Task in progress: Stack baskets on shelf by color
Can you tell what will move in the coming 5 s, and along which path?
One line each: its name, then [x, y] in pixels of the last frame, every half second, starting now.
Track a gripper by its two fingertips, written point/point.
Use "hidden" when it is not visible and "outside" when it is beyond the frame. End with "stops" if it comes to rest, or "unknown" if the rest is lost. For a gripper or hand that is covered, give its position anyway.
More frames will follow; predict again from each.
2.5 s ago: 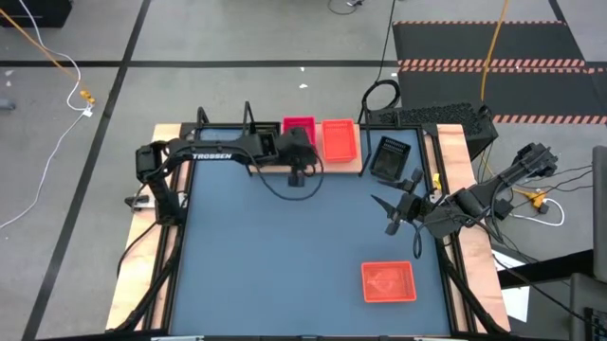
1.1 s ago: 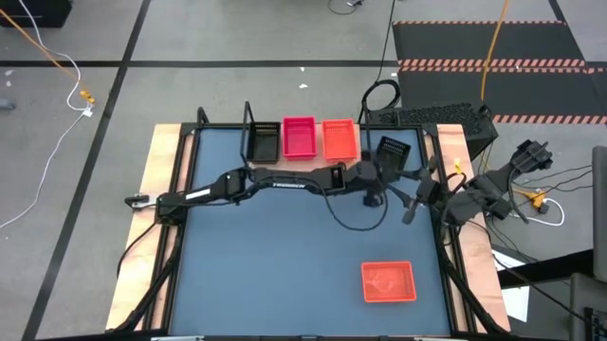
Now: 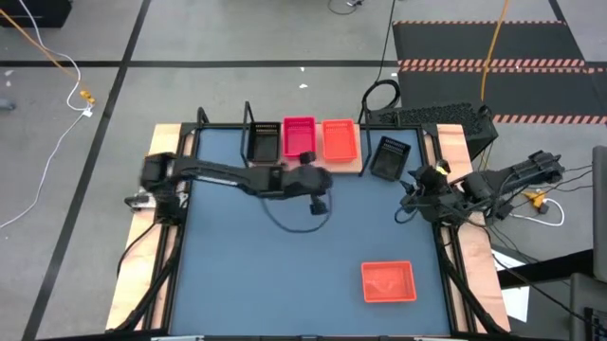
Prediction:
black plastic basket: [390, 158] [390, 158] [390, 158] [390, 158] [393, 162] [390, 180] [382, 228] [371, 264] [360, 269] [358, 266] [344, 230]
robot's left gripper: [334, 176]/[334, 179] [306, 166]/[307, 169] [301, 171]/[302, 174] [299, 173]/[300, 175] [299, 172]/[300, 175] [300, 174]/[301, 177] [319, 205]/[319, 209] [340, 226]/[333, 242] [343, 259]/[332, 269] [335, 260]/[334, 260] [328, 252]/[328, 252]
robot's right gripper: [399, 180]/[407, 172] [397, 173]/[405, 166] [383, 180]/[389, 172] [384, 179]/[390, 171] [388, 183]/[390, 181] [389, 193]/[389, 193] [390, 248]/[390, 248] [395, 273]/[395, 272] [384, 274]/[384, 274] [382, 269]/[380, 268] [388, 265]/[377, 256]

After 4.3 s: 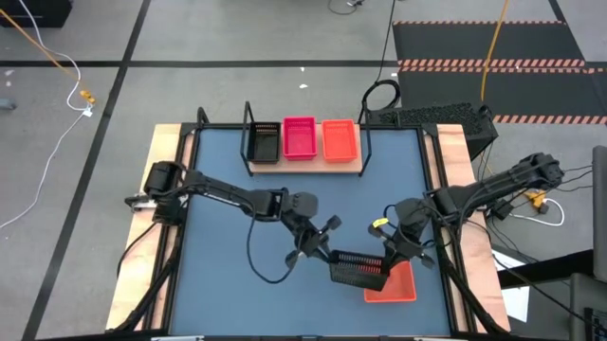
black plastic basket: [359, 270] [357, 260] [325, 186] [292, 152] [265, 130] [264, 140] stops
orange plastic basket: [388, 281] [388, 281] [388, 281] [388, 281] [388, 281] [388, 281] [388, 281] [388, 281] [388, 281] [388, 273] [382, 250]
robot's left gripper: [335, 264]/[334, 264] [331, 257]/[331, 257] [312, 211]/[311, 212] [278, 148]/[278, 149] [267, 150]/[267, 152] [267, 153]/[268, 157] [291, 160]/[290, 171] [349, 236]/[344, 244] [371, 277]/[363, 281] [366, 275]/[361, 278] [358, 258]/[358, 259]
robot's right gripper: [383, 272]/[383, 272] [381, 266]/[374, 261] [389, 248]/[379, 234] [372, 237]/[365, 222] [367, 233]/[362, 219] [365, 227]/[361, 213] [371, 230]/[370, 219] [385, 245]/[384, 237] [385, 237]/[384, 229] stops

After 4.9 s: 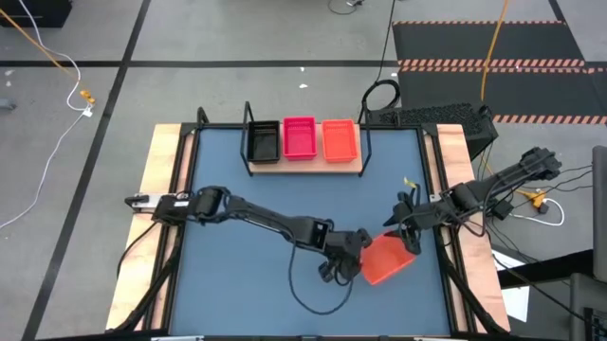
orange plastic basket: [386, 257] [365, 225] [345, 192] [347, 142] [345, 133] [343, 135] [340, 133] [338, 132] stops
robot's left gripper: [363, 265]/[363, 265] [341, 220]/[340, 220] [310, 220]/[310, 220] [342, 153]/[342, 153] [339, 147]/[339, 148] [339, 151]/[340, 156] [336, 147]/[337, 153] [338, 147]/[338, 150] [337, 143]/[338, 146] [340, 138]/[341, 148] [340, 146]/[340, 147]
robot's right gripper: [385, 237]/[384, 228] [380, 228]/[381, 220] [386, 229]/[385, 220] [384, 220]/[384, 211] stops

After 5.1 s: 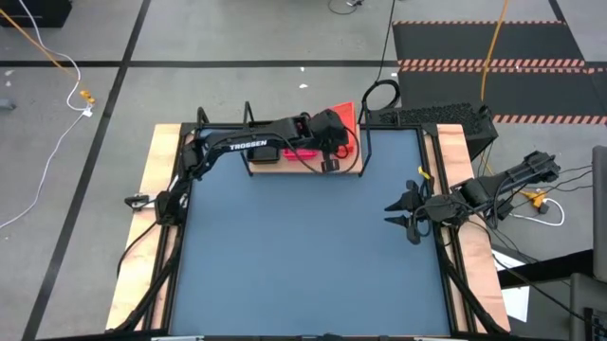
robot's left gripper: [341, 144]/[341, 145] [334, 146]/[334, 146] [334, 141]/[336, 152] [339, 162]/[341, 171] [289, 179]/[289, 182] [255, 182]/[255, 183] [252, 187]/[253, 187] [254, 200]/[254, 201] [245, 192]/[245, 193] stops
robot's right gripper: [384, 219]/[385, 211] [384, 219]/[384, 211] [383, 219]/[384, 211] [371, 216]/[371, 207] [380, 206]/[380, 201] [382, 209]/[382, 209] stops

